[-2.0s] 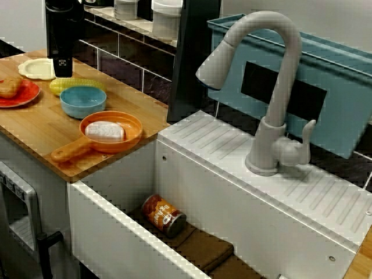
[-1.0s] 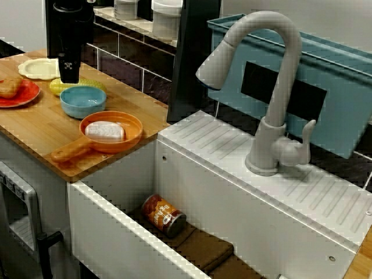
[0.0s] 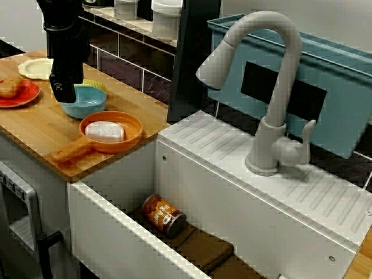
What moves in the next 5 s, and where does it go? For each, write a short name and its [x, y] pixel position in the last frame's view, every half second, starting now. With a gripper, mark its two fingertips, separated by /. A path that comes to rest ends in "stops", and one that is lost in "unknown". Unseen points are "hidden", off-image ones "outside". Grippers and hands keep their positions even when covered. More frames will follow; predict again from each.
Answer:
blue bowl: [83, 102] [83, 102] [83, 102] [83, 102] [83, 102] [79, 98] [78, 82] [87, 73] [99, 69] [102, 74] [110, 84]
black robot gripper: [67, 102]/[76, 83] [67, 100]/[78, 83] [68, 104]/[79, 86] [67, 112]/[79, 94] [65, 120]/[76, 102] [67, 112]/[73, 102] [70, 96]/[75, 87] [75, 86]/[80, 78] [81, 81]/[87, 74] [79, 87]/[87, 79] [83, 98]/[91, 90]

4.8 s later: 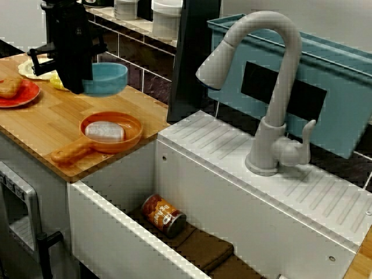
blue bowl: [103, 79] [119, 93] [134, 104] [146, 112] [131, 220] [158, 235] stops
black robot gripper: [77, 92]/[85, 85] [91, 107]/[100, 98] [105, 120]/[115, 110] [117, 128]/[127, 119] [123, 134]/[145, 123] [119, 123]/[148, 104] [108, 126]/[128, 103] [104, 120]/[121, 99] [99, 109]/[116, 91] [82, 99]/[102, 82] [76, 102]/[89, 92]

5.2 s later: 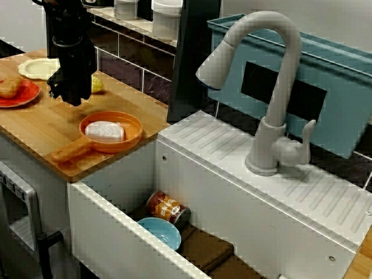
orange frying pan: [103, 135] [104, 136] [107, 137] [113, 152] [121, 176] [128, 195] stops
white block: [105, 132] [105, 132] [108, 133] [116, 154] [128, 189] [137, 216] stops
black robot gripper: [75, 105]/[84, 98] [78, 109]/[83, 106] [84, 120]/[88, 118] [94, 127]/[99, 124] [107, 131]/[112, 128] [112, 128]/[117, 126] [86, 107]/[94, 101] [66, 94]/[83, 80] [62, 91]/[87, 78] [61, 84]/[81, 70] [64, 81]/[80, 67]

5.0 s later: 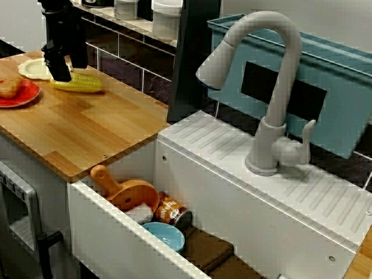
yellow corn cob: [77, 83] [77, 83] [77, 83] [77, 83] [77, 83] [77, 83] [76, 84] [76, 87] [79, 92] [79, 95] [80, 98]
black robot gripper: [64, 81]/[80, 67] [65, 83]/[79, 69] [66, 85]/[79, 71] [67, 87]/[79, 73] [67, 88]/[79, 74] [69, 89]/[79, 75] [69, 89]/[78, 77] [68, 92]/[79, 80] [71, 96]/[82, 84] [70, 98]/[83, 86] [70, 102]/[84, 90]

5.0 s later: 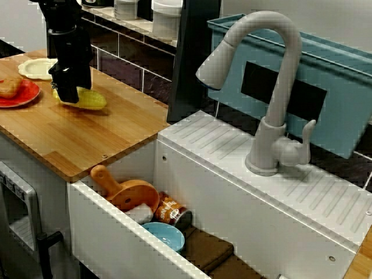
yellow corn cob: [80, 98] [87, 103] [93, 109] [96, 115] [96, 120] stops
black robot gripper: [70, 102]/[84, 90] [77, 108]/[91, 94] [83, 114]/[98, 100] [84, 120]/[101, 106] [85, 124]/[102, 109] [84, 118]/[103, 101] [78, 109]/[97, 92] [67, 100]/[84, 84] [61, 96]/[74, 86] [68, 102]/[76, 96] [72, 110]/[77, 107]

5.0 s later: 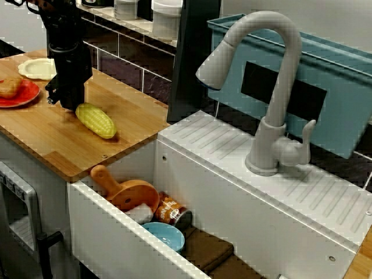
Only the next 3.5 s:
yellow corn cob: [96, 121] [111, 130] [127, 140] [151, 191] [168, 224] [171, 230] stops
black robot gripper: [72, 110]/[77, 107] [83, 124]/[88, 121] [98, 131]/[103, 128] [106, 134]/[111, 132] [106, 132]/[111, 129] [93, 122]/[100, 118] [82, 117]/[99, 103] [78, 112]/[93, 97]

